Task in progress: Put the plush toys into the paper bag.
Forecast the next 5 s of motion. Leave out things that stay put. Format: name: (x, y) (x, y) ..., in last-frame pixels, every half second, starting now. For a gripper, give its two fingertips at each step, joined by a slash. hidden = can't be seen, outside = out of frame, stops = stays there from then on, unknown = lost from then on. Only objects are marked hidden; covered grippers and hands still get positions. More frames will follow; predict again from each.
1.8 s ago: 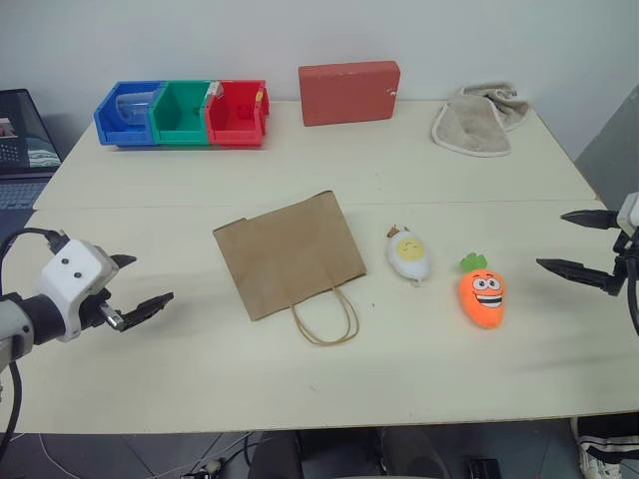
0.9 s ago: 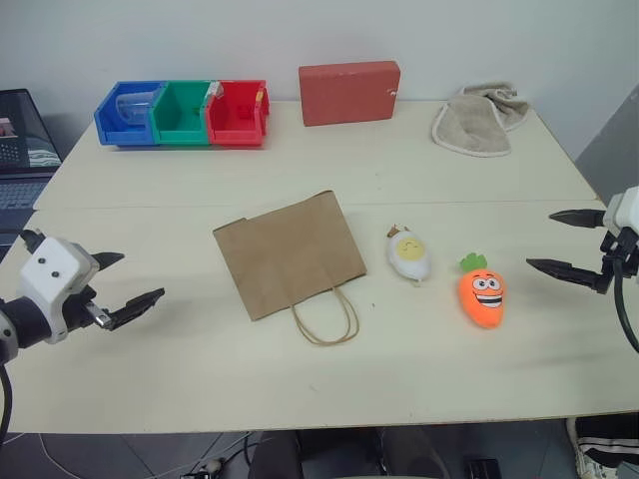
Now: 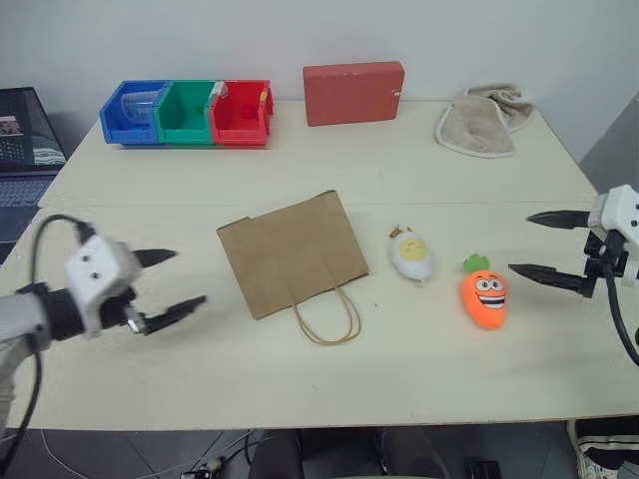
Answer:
brown paper bag: (294, 255) (297, 254) (299, 253) (298, 253) (296, 248) (299, 243) (301, 235) (300, 224) (295, 222) (301, 222) (311, 226)
left gripper: (179, 252)/(208, 297) (287, 285)/(297, 336) (335, 305)/(337, 343) (342, 315)/(342, 331) (336, 301)/(336, 304) (345, 271)/(346, 274) (351, 242)/(352, 246) (337, 162)/(337, 165) (326, 135)/(326, 138) (338, 176)/(338, 179) (354, 207)/(354, 210)
right gripper: (525, 219)/(507, 265) (473, 257)/(462, 313) (451, 275)/(442, 335) (437, 278)/(425, 336) (404, 270)/(390, 321) (360, 260)/(347, 291) (321, 249)/(310, 266) (332, 249)/(322, 266) (332, 249)/(322, 265) (339, 240)/(324, 258) (387, 240)/(373, 279)

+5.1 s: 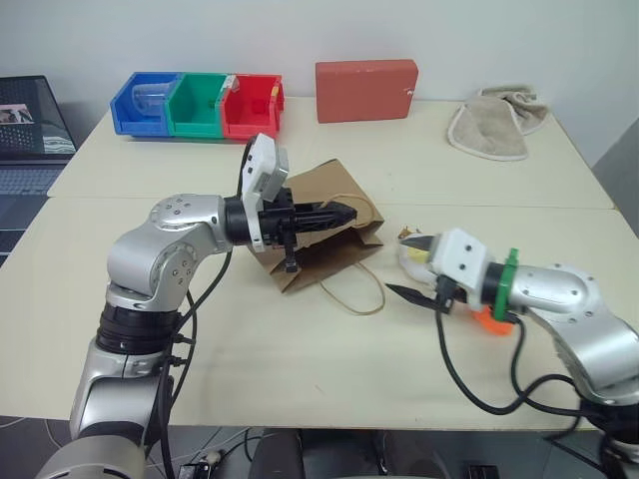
white egg plush toy: (419, 257) (415, 256) (402, 251) (347, 243) (310, 237) (312, 242) stops
orange carrot plush toy: (492, 299) (489, 296) (489, 296) hidden (491, 296) (492, 297) (493, 298) (496, 291) (399, 255) (345, 220) (334, 216)
left gripper: (357, 212)/(357, 215) (353, 202)/(353, 205) (350, 197)/(350, 200) (355, 192)/(355, 195) (356, 180)/(356, 183) (358, 178)/(358, 181) (360, 187)/(360, 190) (357, 186)/(357, 189) (357, 178)/(357, 181) (362, 180)/(362, 183) (364, 178)/(364, 181)
right gripper: (398, 241)/(385, 284) (426, 250)/(414, 284) (409, 255)/(404, 267) (347, 238)/(338, 258) (309, 227)/(299, 247) (360, 227)/(349, 274) (490, 282)/(479, 331) (498, 288)/(495, 305) (407, 252)/(402, 269) (344, 215)/(339, 227) (345, 196)/(333, 238)

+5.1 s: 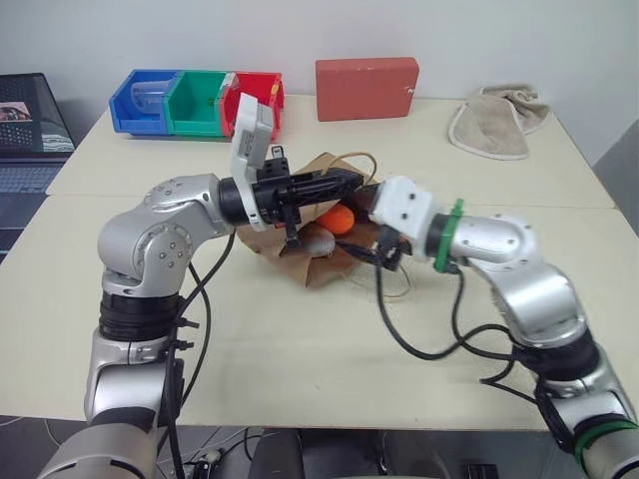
brown paper bag: (313, 221) (313, 225) (313, 225) (321, 220) (343, 219) (346, 217) (335, 214) (323, 213) (335, 213) (345, 214) (348, 214)
white egg plush toy: (316, 241) (315, 244) (315, 244) (323, 242) (336, 235) (341, 235) hidden hidden hidden hidden hidden
orange carrot plush toy: (333, 217) (339, 229) (339, 229) (348, 223) (363, 214) (363, 209) (350, 205) (337, 203) (347, 203) stops
left gripper: (364, 178)/(364, 181) (361, 178)/(361, 181) (359, 175)/(359, 178) (351, 163)/(351, 166) (364, 131)/(364, 135) (348, 125)/(354, 132) (304, 136)/(319, 151) (265, 161)/(288, 174) (259, 205)/(281, 232) (298, 229)/(323, 253) (310, 217)/(339, 241)
right gripper: (348, 193)/(334, 242) (415, 253)/(391, 291) (392, 263)/(377, 279) (402, 262)/(400, 266) (425, 218)/(424, 222) (439, 189)/(433, 199) (458, 183)/(438, 210) (460, 183)/(434, 225) (429, 207)/(412, 260) (420, 223)/(411, 279) (418, 225)/(410, 282)

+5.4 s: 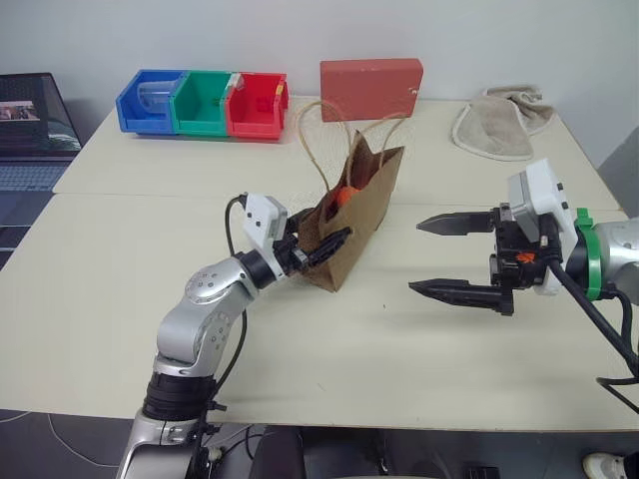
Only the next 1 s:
brown paper bag: (350, 215) (360, 219) (404, 261)
left gripper: (319, 209)/(351, 231) (325, 216)/(334, 222) (363, 240)/(366, 244)
right gripper: (416, 227)/(408, 284) (429, 220)/(416, 279) (491, 238)/(467, 300)

